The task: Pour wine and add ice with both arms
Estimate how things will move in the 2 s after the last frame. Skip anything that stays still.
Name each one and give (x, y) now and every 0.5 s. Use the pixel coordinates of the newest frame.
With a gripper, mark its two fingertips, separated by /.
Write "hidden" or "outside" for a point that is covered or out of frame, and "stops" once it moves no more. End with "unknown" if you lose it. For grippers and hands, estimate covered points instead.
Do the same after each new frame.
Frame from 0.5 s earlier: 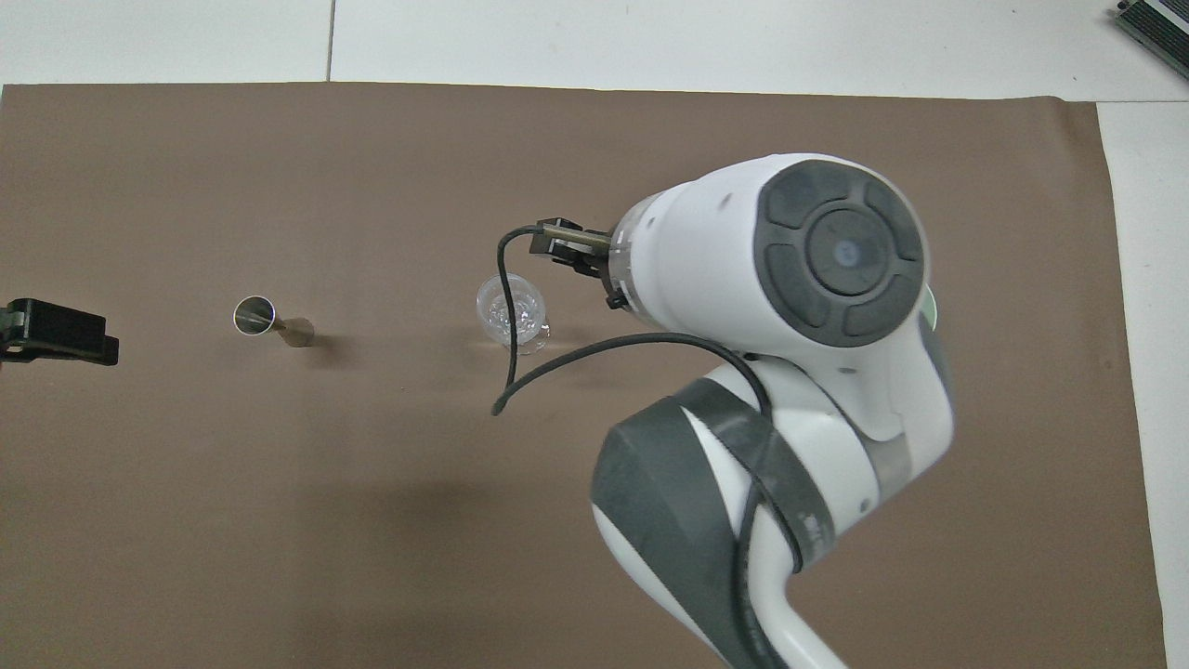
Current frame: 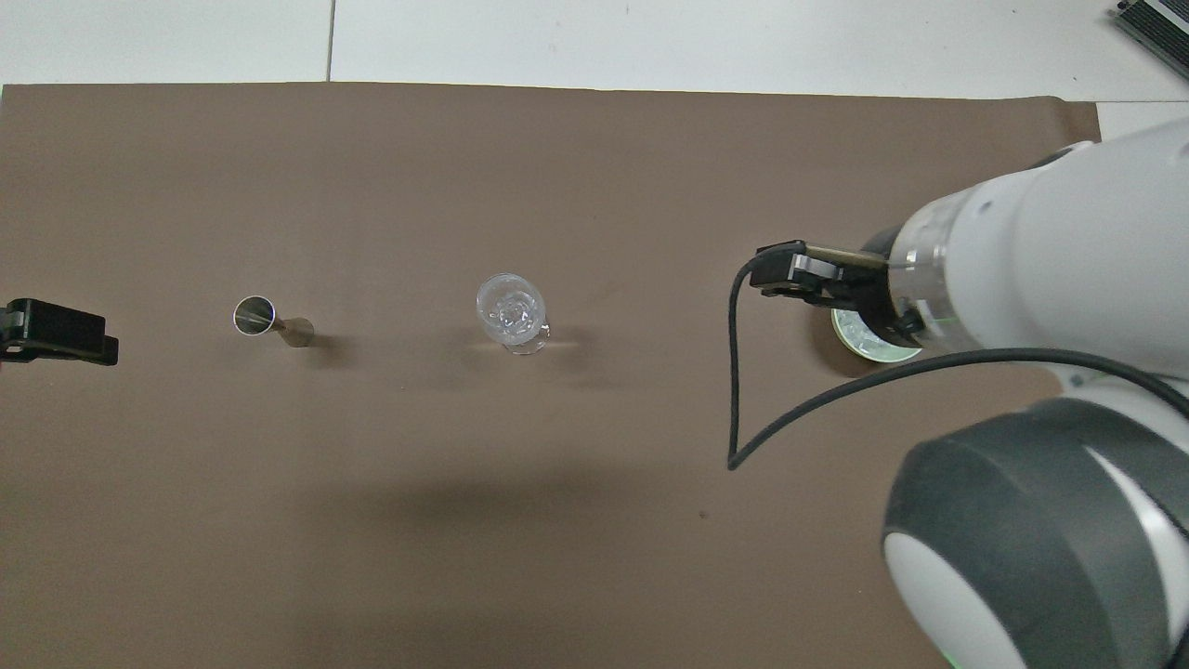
robot's right gripper: (865, 311)/(764, 284) (1010, 309)/(898, 286) (1132, 314)/(1014, 297) (1138, 326)/(1019, 311) (1137, 315)/(1020, 298)

